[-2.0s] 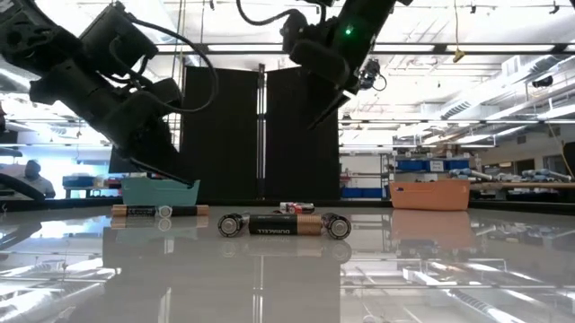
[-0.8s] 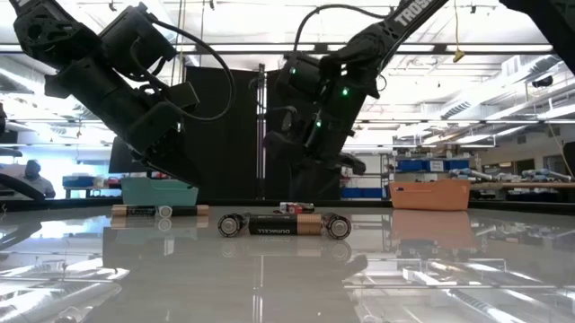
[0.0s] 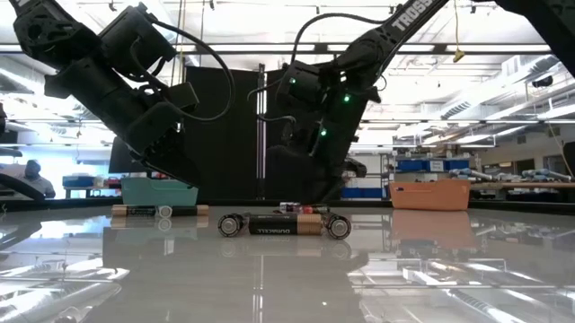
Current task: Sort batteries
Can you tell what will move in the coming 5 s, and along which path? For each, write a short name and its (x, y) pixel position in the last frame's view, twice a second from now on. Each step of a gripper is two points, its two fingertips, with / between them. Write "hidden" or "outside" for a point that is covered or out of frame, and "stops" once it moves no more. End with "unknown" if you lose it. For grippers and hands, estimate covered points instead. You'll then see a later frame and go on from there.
red and black battery: (315, 209) (318, 209) (321, 209) (323, 209) (323, 209) (323, 209) (323, 209) (323, 209) (325, 210) (313, 188) (257, 144)
robot's left gripper: (202, 186)/(204, 185) (202, 186)/(204, 185) (203, 185)/(205, 185) (203, 185)/(205, 184) (203, 185)/(205, 184) (239, 156)/(240, 152) (298, 179)/(306, 176) (313, 213)/(326, 215) (320, 214)/(323, 214) (315, 188)/(317, 188) (252, 140)/(253, 140)
robot's right gripper: (303, 207)/(307, 207) (368, 138)/(371, 138) (406, 178)/(409, 176) (418, 200)/(421, 198) (417, 205)/(424, 203) (416, 158)/(422, 156) (397, 133)/(398, 133) (391, 125)/(392, 126) (384, 117)/(385, 117) (378, 123)/(378, 123) (361, 124)/(361, 124)

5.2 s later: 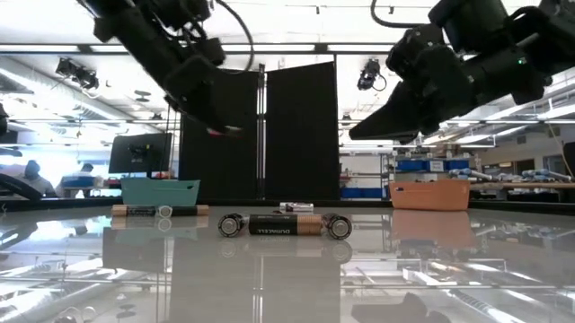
red and black battery: (225, 131) (173, 154) (164, 179) hidden hidden hidden hidden hidden hidden hidden hidden
robot's left gripper: (221, 132)/(222, 132) (171, 157)/(173, 157) (167, 181)/(170, 181) (169, 198)/(172, 198) (172, 196)/(179, 198) (192, 164)/(196, 165) (224, 139)/(226, 139) (233, 138)/(233, 137) (246, 153)/(246, 153) stops
robot's right gripper: (349, 133)/(349, 133) (335, 133)/(335, 133) (332, 125)/(332, 126) (331, 125)/(331, 126) (331, 129)/(331, 129) (337, 111)/(337, 111) (334, 113)/(334, 113) (332, 127)/(332, 128) (333, 155)/(333, 156) (357, 140)/(356, 150) (340, 116)/(338, 145)

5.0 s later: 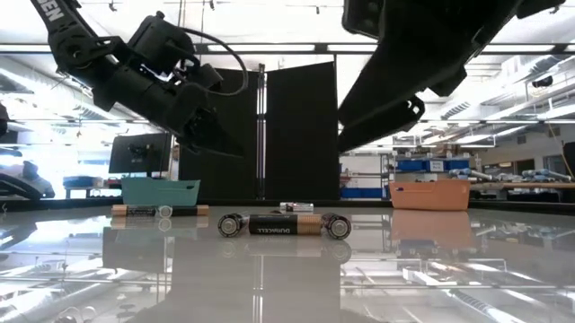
black and copper battery: (336, 226) (336, 226) (336, 226) (336, 226) (336, 226) (336, 226) (336, 226) (349, 218) (402, 184) hidden hidden
robot's left gripper: (247, 154)/(247, 154) (247, 151)/(247, 151) (247, 151)/(247, 151) (247, 151)/(247, 151) (246, 152)/(246, 152) (246, 152)/(246, 152) (245, 154)/(245, 154) (245, 154)/(245, 154) (251, 144)/(251, 144) stops
robot's right gripper: (340, 116)/(338, 145) (332, 158)/(331, 173) (333, 157)/(335, 179) (326, 160)/(327, 176) (337, 207)/(333, 208) (338, 208)/(329, 206) (342, 240)/(331, 231) (347, 237)/(341, 233) (431, 154)/(422, 163) outside outside

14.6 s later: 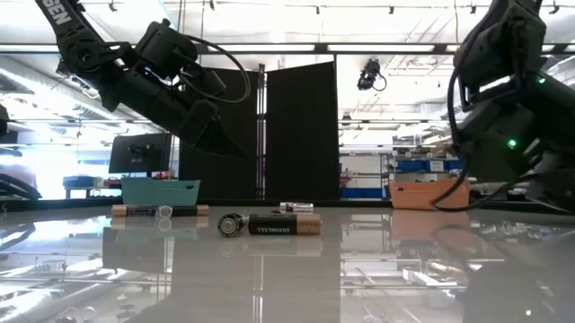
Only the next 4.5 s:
black and copper battery: hidden hidden hidden hidden (499, 190) (393, 141) (326, 106) (332, 110) (403, 162) (422, 178)
robot's left gripper: (246, 157)/(246, 157) (246, 157)/(246, 157) (244, 159)/(244, 159) (244, 159)/(244, 159) (248, 153)/(248, 153) (267, 100)/(267, 100) (267, 99)/(267, 96) (263, 110)/(266, 104) (258, 116)/(261, 111) (256, 125)/(260, 120)
robot's right gripper: outside outside outside outside outside (379, 142)/(380, 143) (306, 93)/(307, 96) (330, 112)/(332, 113) (400, 160)/(403, 160) (424, 182)/(427, 182)

